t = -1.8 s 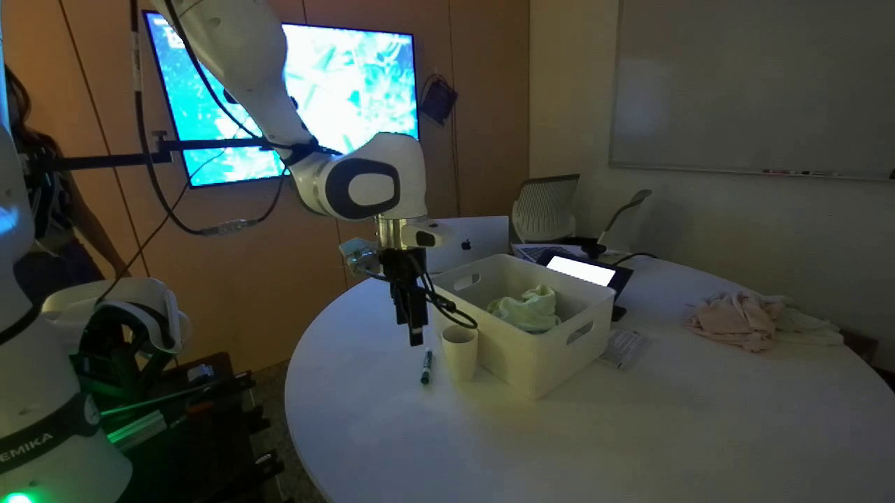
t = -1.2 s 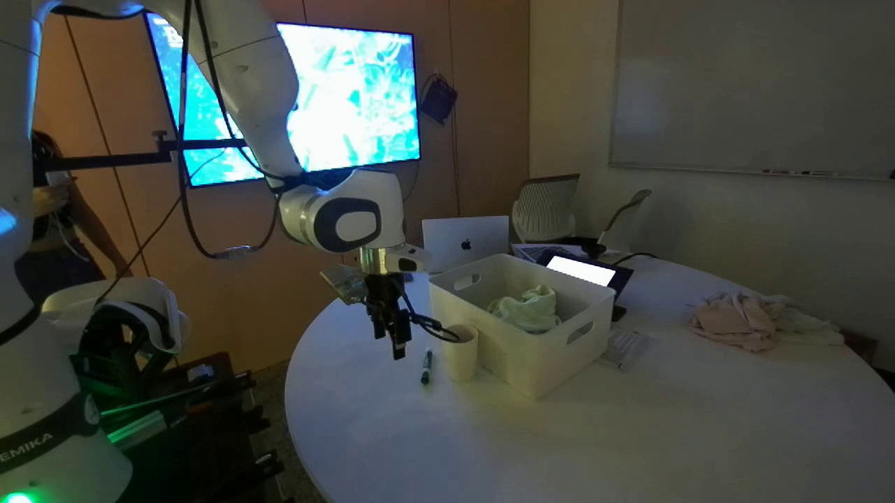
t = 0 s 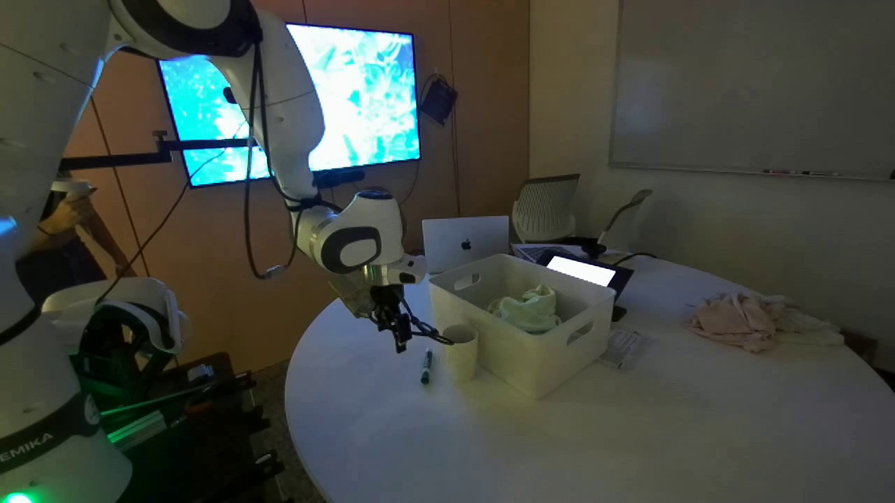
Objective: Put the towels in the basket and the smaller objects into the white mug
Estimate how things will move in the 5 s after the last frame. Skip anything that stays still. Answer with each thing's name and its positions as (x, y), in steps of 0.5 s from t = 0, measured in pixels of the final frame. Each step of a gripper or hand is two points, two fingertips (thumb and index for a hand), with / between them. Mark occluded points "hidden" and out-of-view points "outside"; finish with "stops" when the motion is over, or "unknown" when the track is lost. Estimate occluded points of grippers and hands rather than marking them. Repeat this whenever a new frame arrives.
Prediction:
hand on the left: (80, 194)/(91, 203) (90, 200)/(101, 209) (91, 208)/(102, 218) (90, 215)/(101, 225) (88, 221)/(99, 231) (87, 224)/(98, 234) (84, 227)/(95, 237) (80, 229)/(90, 239) stops
gripper: (401, 349)/(383, 330) (407, 353)/(390, 333) (418, 356)/(400, 336) (427, 362)/(409, 341) (429, 369)/(411, 346) (430, 377)/(412, 353) (429, 379)/(412, 356) (429, 380)/(411, 356) (426, 385)/(409, 361) (423, 389)/(407, 368) (422, 388)/(407, 368)

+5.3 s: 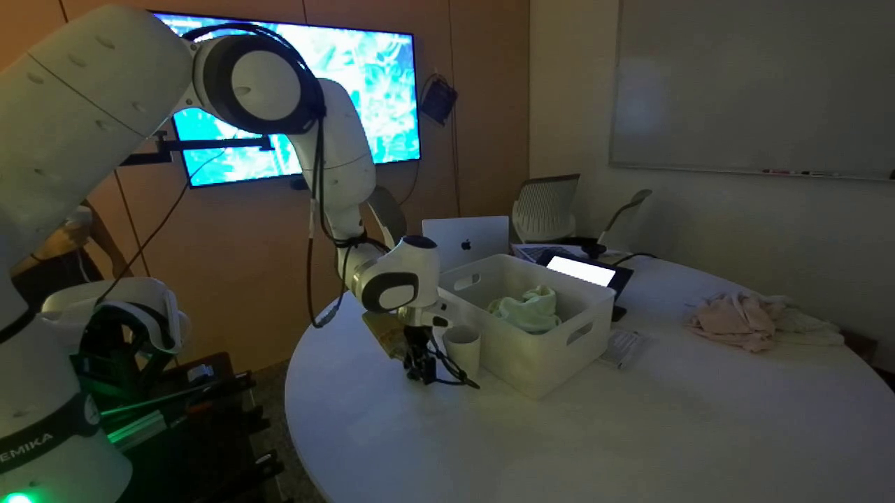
hand on the left: (77, 222)/(88, 232) (77, 218)/(87, 228) outside outside outside outside outside outside outside outside (60, 185)/(70, 195)
hand on the right: (120, 272)/(127, 278) (120, 272)/(127, 278) (120, 272)/(127, 278) (119, 272)/(126, 278) (119, 272)/(126, 278) (119, 272)/(126, 278) (123, 273)/(130, 279) (130, 274)/(137, 280) (141, 277)/(148, 283) (183, 281)/(188, 291) (215, 275)/(215, 285)
gripper: (420, 384)/(408, 369) (414, 378)/(411, 374) (411, 379)/(411, 378) (405, 376)/(404, 376) (398, 385)/(398, 385) (398, 384)/(397, 384) (402, 382)/(401, 381) (410, 378)/(409, 378) (421, 384)/(415, 370) (420, 388)/(425, 358) (402, 357)/(421, 333)

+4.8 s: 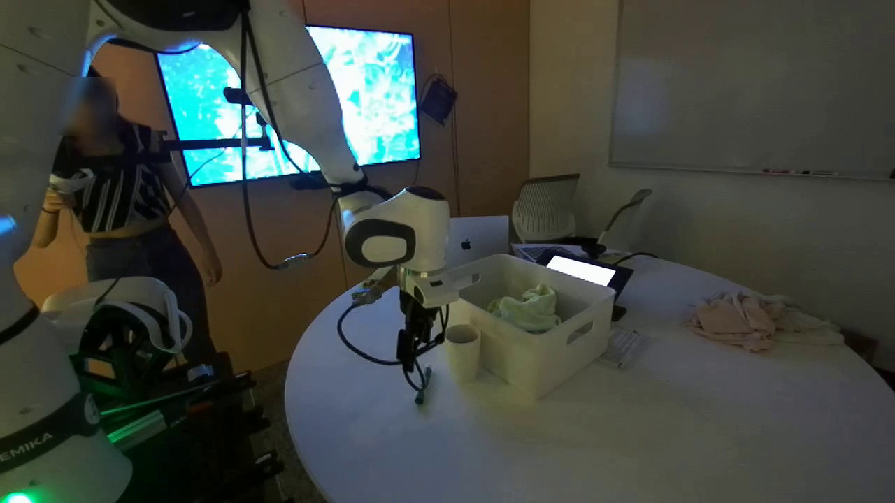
hand on the left: (60, 186)/(71, 196) (59, 185)/(67, 193) (55, 187)/(64, 196) (51, 207)/(58, 215) (52, 215)/(62, 224) (54, 218)/(65, 227) (55, 219)/(66, 230) stops
hand on the right: (211, 277)/(211, 286) (220, 273)/(222, 284) (225, 272)/(227, 285) (233, 270)/(236, 282) (236, 270)/(239, 282) stops
gripper: (410, 371)/(424, 344) (392, 345)/(418, 325) (385, 348)/(416, 333) (383, 355)/(419, 343) (384, 368)/(422, 359) (388, 371)/(426, 364) (389, 377)/(428, 373) (385, 381)/(424, 378) (386, 382)/(423, 380) (398, 384)/(418, 383) (405, 385)/(413, 384)

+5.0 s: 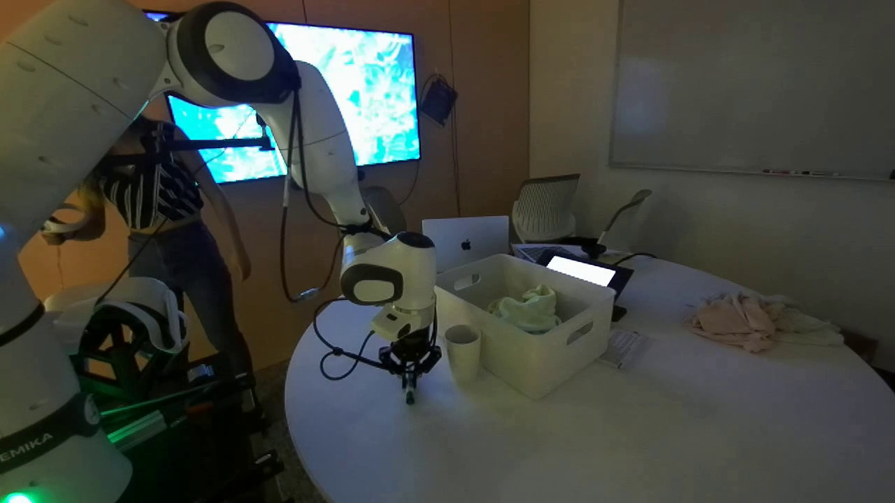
green-capped marker: (410, 386) (420, 371) (430, 357) (439, 337) (449, 313) (462, 303) (464, 312) stops
hand on the left: (52, 224)/(63, 235) (59, 195)/(69, 206) (66, 166)/(75, 177) (73, 155)/(83, 166) (81, 154)/(94, 167) (106, 168)/(119, 178) (107, 171)/(120, 181) (108, 173)/(121, 184) (114, 175)/(127, 188) stops
gripper: (405, 385)/(413, 384) (407, 386)/(415, 385) (423, 370)/(431, 367) (435, 336)/(443, 333) (446, 319)/(453, 315) (461, 306)/(467, 302) (461, 318)/(466, 315) stops

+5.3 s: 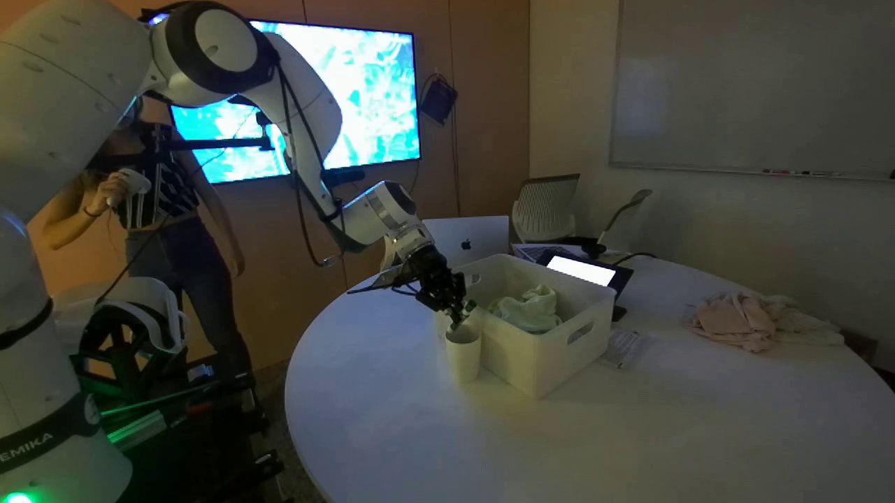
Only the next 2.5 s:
green-capped marker: (463, 317) (467, 342) stops
hand on the left: (119, 173)/(130, 184) (114, 169)/(125, 180) outside outside (21, 84)/(44, 99) (4, 84)/(25, 99)
hand on the right: (236, 264)/(238, 277) (236, 265)/(238, 278) (234, 268)/(235, 282) (232, 271)/(232, 285) (230, 274)/(230, 287) (225, 278)/(224, 291)
gripper: (461, 320)/(466, 317) (457, 314)/(469, 307) (451, 305)/(472, 288) (449, 277)/(462, 256) (416, 274)/(427, 253) (378, 283)/(388, 264)

